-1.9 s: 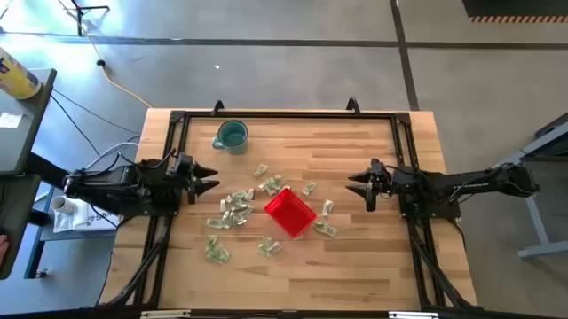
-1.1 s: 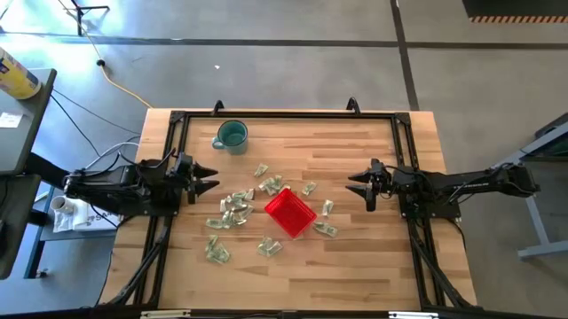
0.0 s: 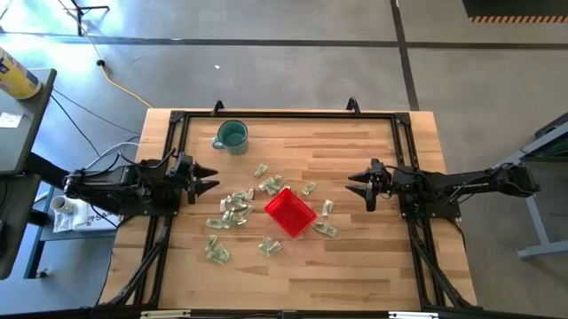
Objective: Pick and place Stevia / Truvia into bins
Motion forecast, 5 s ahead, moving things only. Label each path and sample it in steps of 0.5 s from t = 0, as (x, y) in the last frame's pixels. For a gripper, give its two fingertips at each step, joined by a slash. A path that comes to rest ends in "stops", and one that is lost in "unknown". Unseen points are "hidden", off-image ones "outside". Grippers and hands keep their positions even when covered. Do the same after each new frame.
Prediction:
robot's right gripper: (346, 186)/(347, 179) (346, 183)/(348, 176) (346, 174)/(348, 173) (348, 168)/(347, 167) (342, 213)/(344, 208) (319, 246)/(324, 239) (293, 253)/(299, 247) (294, 236)/(303, 230) (295, 232)/(302, 229) (310, 237)/(310, 237) (289, 207)/(291, 206)

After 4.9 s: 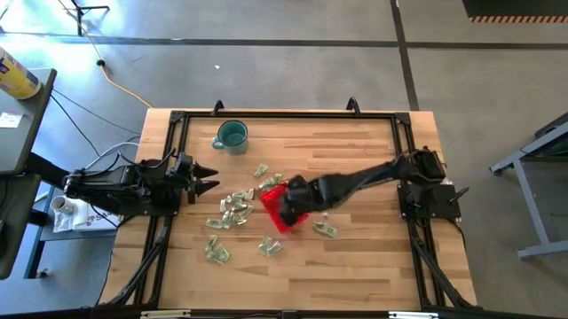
robot's left gripper: (218, 173)/(219, 183) (218, 173)/(219, 183) (218, 173)/(219, 183) (218, 173)/(219, 183) (218, 173)/(219, 183) (215, 157)/(217, 163) (226, 170)/(228, 177) (215, 198)/(224, 202) (215, 203)/(230, 206) (218, 204)/(225, 206) (221, 205)/(221, 205)
robot's right gripper: (295, 207)/(295, 206) (288, 215)/(295, 207) (289, 222)/(290, 221) (287, 222)/(290, 218) (329, 201)/(338, 191) (334, 214)/(341, 203) (344, 226)/(352, 215) (361, 229)/(371, 221) (360, 221)/(370, 212) (357, 213)/(365, 204) (357, 209)/(365, 200)

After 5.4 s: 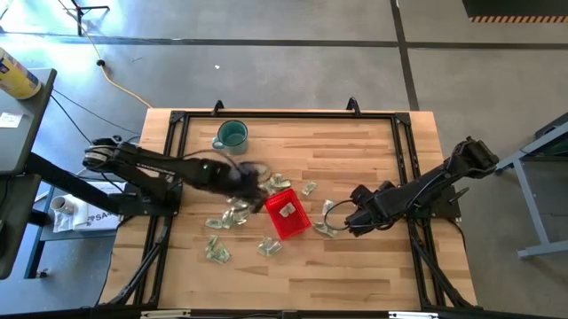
green sweetener packet: (329, 231) (329, 231) (329, 231) hidden hidden hidden (300, 216) (283, 221) stops
robot's left gripper: (262, 189)/(263, 189) (286, 213)/(288, 215) (266, 200)/(275, 210) (240, 189)/(250, 198) (235, 190)/(243, 198) (233, 197)/(239, 204) (223, 205)/(230, 212) (201, 218)/(211, 229) (211, 215)/(214, 229) (213, 214)/(215, 221) (232, 204)/(232, 205)
robot's right gripper: (363, 209)/(371, 201) (364, 213)/(371, 205) (345, 233)/(347, 220) (333, 239)/(336, 228) (328, 233)/(331, 226) (338, 229)/(338, 229) (297, 215)/(297, 214) (294, 220)/(299, 208) (297, 221)/(303, 207) (300, 219)/(306, 205) (326, 192)/(336, 178)

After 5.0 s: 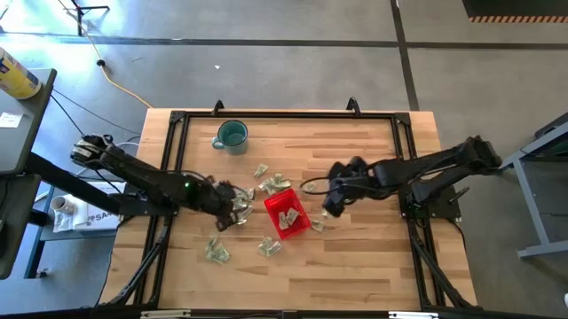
green sweetener packet: hidden (281, 205) (281, 217) (281, 226) stops
green sweetener packet: (328, 207) (328, 207) hidden hidden (313, 206) (303, 209) hidden (305, 198) (305, 200) stops
green sweetener packet: (239, 195) (239, 195) hidden hidden (239, 195) (239, 195) hidden (272, 206) stops
robot's left gripper: (232, 204)/(232, 205) (280, 200)/(281, 201) (270, 207)/(275, 216) (232, 206)/(240, 215) (214, 199)/(220, 204) (233, 194)/(239, 199) (238, 192)/(242, 196) (262, 188)/(262, 188) (280, 204)/(281, 205) (243, 186)/(243, 186) (229, 195)/(240, 205)
robot's right gripper: (326, 192)/(336, 178) (334, 199)/(342, 184) (327, 218)/(326, 201) (327, 218)/(323, 203) (325, 210)/(325, 209) (301, 215)/(302, 208) (297, 212)/(300, 197) (327, 211)/(329, 195) (331, 231)/(333, 216) (334, 231)/(337, 215) (327, 238)/(328, 222)

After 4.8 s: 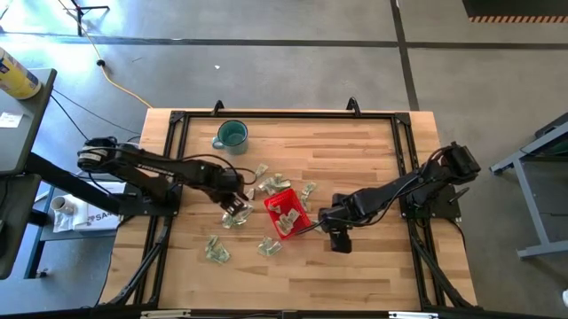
green sweetener packet: (261, 170) (261, 170) hidden hidden hidden hidden hidden hidden hidden (279, 206) (279, 206)
green sweetener packet: (317, 226) (317, 226) (317, 226) (317, 226) hidden hidden hidden hidden hidden (293, 221) (296, 224)
robot's left gripper: (226, 200)/(232, 204) (241, 180)/(252, 188) (253, 173)/(260, 178) (260, 171)/(261, 172) (277, 188)/(278, 189) (275, 206)/(281, 216) (235, 192)/(244, 203) (205, 177)/(213, 183) (221, 195)/(227, 198) (222, 196)/(232, 203) (224, 203)/(229, 207)
robot's right gripper: (331, 238)/(332, 223) (327, 234)/(328, 219) (326, 231)/(329, 216) (327, 228)/(330, 214) (331, 222)/(336, 208) (330, 228)/(331, 213) (315, 230)/(317, 216) (324, 226)/(324, 225) (301, 209)/(301, 209) (293, 206)/(298, 195) (302, 204)/(307, 192)

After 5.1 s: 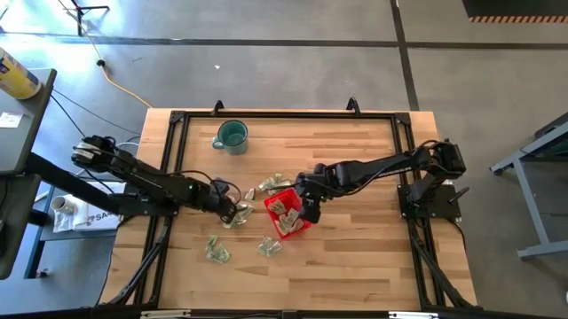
green sweetener packet: hidden (309, 188) (309, 188) hidden hidden hidden (291, 213) stops
robot's left gripper: (225, 203)/(228, 206) (253, 199)/(254, 199) (277, 210)/(280, 215) (246, 195)/(255, 205) (233, 187)/(242, 194) (234, 185)/(241, 192) (239, 179)/(245, 185) (234, 187)/(240, 193) (235, 186)/(241, 192) stops
robot's right gripper: (303, 204)/(307, 192) (315, 191)/(321, 178) (327, 201)/(329, 187) (313, 196)/(310, 183) (310, 196)/(308, 186) (311, 180)/(311, 179) (291, 211)/(292, 207) (312, 199)/(314, 189) (300, 205)/(300, 196) (308, 202)/(306, 190) (304, 209)/(299, 199)

